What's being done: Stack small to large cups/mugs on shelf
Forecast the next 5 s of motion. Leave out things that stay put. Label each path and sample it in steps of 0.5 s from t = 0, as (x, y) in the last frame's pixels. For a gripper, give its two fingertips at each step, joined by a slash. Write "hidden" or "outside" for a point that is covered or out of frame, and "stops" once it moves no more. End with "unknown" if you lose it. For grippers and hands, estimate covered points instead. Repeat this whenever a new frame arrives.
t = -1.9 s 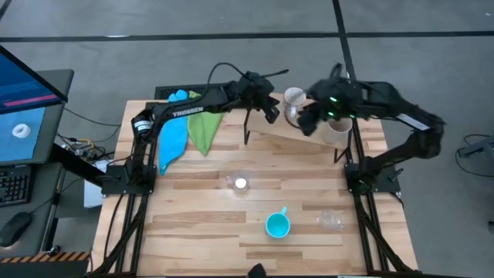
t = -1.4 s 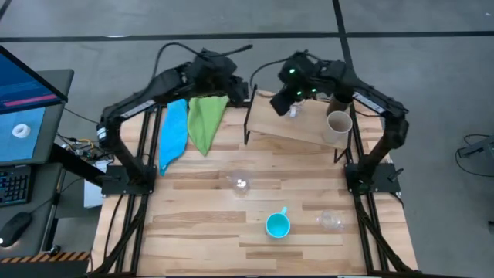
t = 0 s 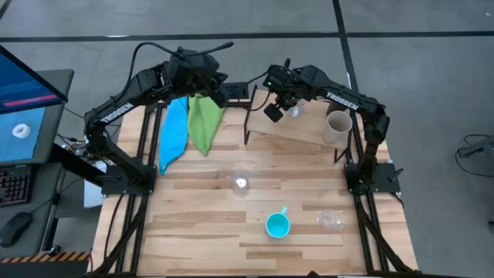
white patterned mug: (294, 102) (295, 102) (297, 101) (298, 101) (299, 101) (303, 99) (307, 98) stops
robot's left gripper: (227, 76)/(227, 76) (227, 76)/(227, 76) (227, 76)/(227, 76) (228, 77)/(228, 77) (228, 78)/(228, 78) (228, 78)/(228, 78) (228, 78)/(228, 78) (228, 89)/(228, 89) (238, 141)/(238, 141) (261, 193)/(261, 194) (264, 203)/(270, 211)
robot's right gripper: (282, 103)/(282, 103) (289, 105)/(289, 105) (278, 102)/(278, 102) (284, 99)/(285, 99) (288, 100)/(288, 100) (292, 99)/(292, 99) (296, 99)/(296, 99) (295, 96)/(295, 95) (324, 113)/(324, 113) (331, 131)/(331, 130) (329, 140)/(330, 138)

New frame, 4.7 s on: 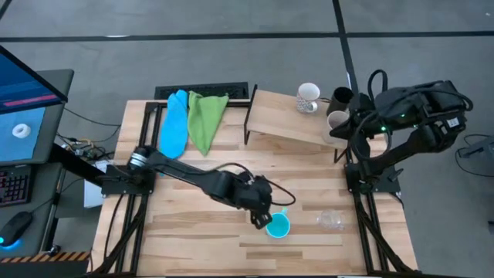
turquoise mug: (278, 224) (278, 224) (280, 226) (282, 228) (282, 228) (278, 227) (276, 229) (271, 207) (258, 164) (249, 133) (242, 128)
robot's left gripper: (262, 200)/(265, 205) (266, 204)/(271, 213) (270, 206)/(275, 214) (274, 216)/(278, 222) (272, 214)/(276, 221) (272, 217)/(276, 223) (272, 220)/(273, 220) (278, 207)/(278, 207) (240, 156)/(240, 156) (238, 119)/(238, 119) (232, 117)/(232, 117)
robot's right gripper: (331, 135)/(331, 133) (331, 145)/(331, 143) (333, 151)/(333, 149) (333, 151)/(333, 149) (333, 151)/(333, 149) (333, 151)/(333, 149) (333, 151)/(333, 149) (334, 150)/(334, 148) (330, 146)/(331, 143) (325, 144)/(326, 142) (321, 137)/(322, 135)

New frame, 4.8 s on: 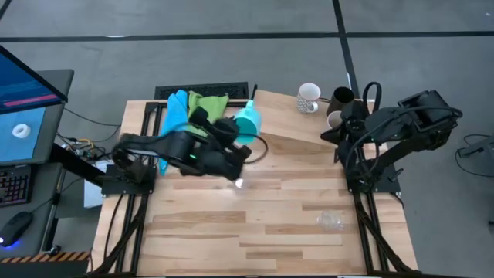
turquoise mug: (246, 124) (236, 133) (165, 181) (100, 229) (105, 252) (174, 178) (224, 101) (233, 73) (254, 86) (269, 112) (269, 117)
robot's left gripper: (235, 117)/(235, 117) (223, 117)/(223, 117) (173, 154)/(173, 154) (115, 198)/(115, 198) (126, 234)/(126, 234) (184, 171)/(184, 171) (206, 86)/(206, 86) (212, 54)/(212, 54) (240, 78)/(240, 78) (264, 105)/(264, 105) (261, 109)/(262, 109)

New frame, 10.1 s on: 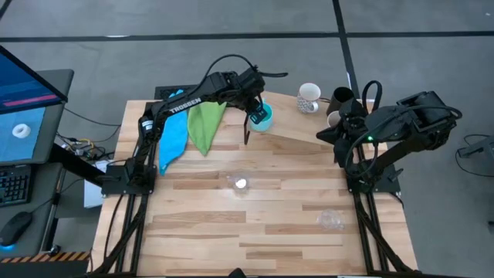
turquoise mug: (261, 116) (261, 116) (261, 116) (261, 116) (261, 116) (270, 115) (278, 114) (279, 114) (281, 113) (283, 113) (286, 113)
robot's left gripper: (254, 104)/(256, 107) (258, 99)/(263, 105) (256, 91)/(261, 97) (228, 101)/(228, 101) (241, 116)/(241, 116) (257, 115)/(257, 115) (261, 123)/(261, 123) (218, 114)/(218, 114) (191, 117)/(191, 117) stops
robot's right gripper: (317, 137)/(318, 135) (317, 137)/(318, 135) (317, 137)/(318, 135) (317, 137)/(318, 135) (317, 137)/(318, 135) (317, 137)/(318, 135) (313, 125)/(314, 123) (273, 103)/(275, 101) (252, 108)/(253, 108) (263, 111)/(263, 111) (274, 120)/(274, 119)

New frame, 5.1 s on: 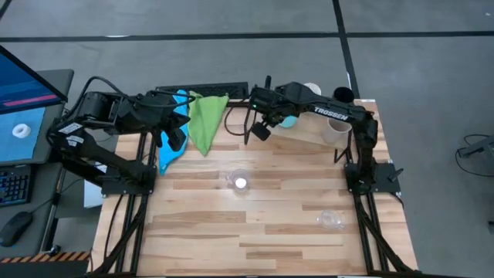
turquoise mug: (286, 113) (287, 113) (290, 115) (297, 118) stops
robot's right gripper: (270, 119)/(270, 119) (271, 96)/(271, 95) (277, 102)/(277, 102) (283, 108)/(283, 108) (282, 110)/(282, 110) (282, 107)/(282, 107) (283, 109)/(283, 109) (284, 107)/(284, 107) (297, 99)/(297, 99) (308, 105)/(308, 105) (289, 100)/(289, 100)

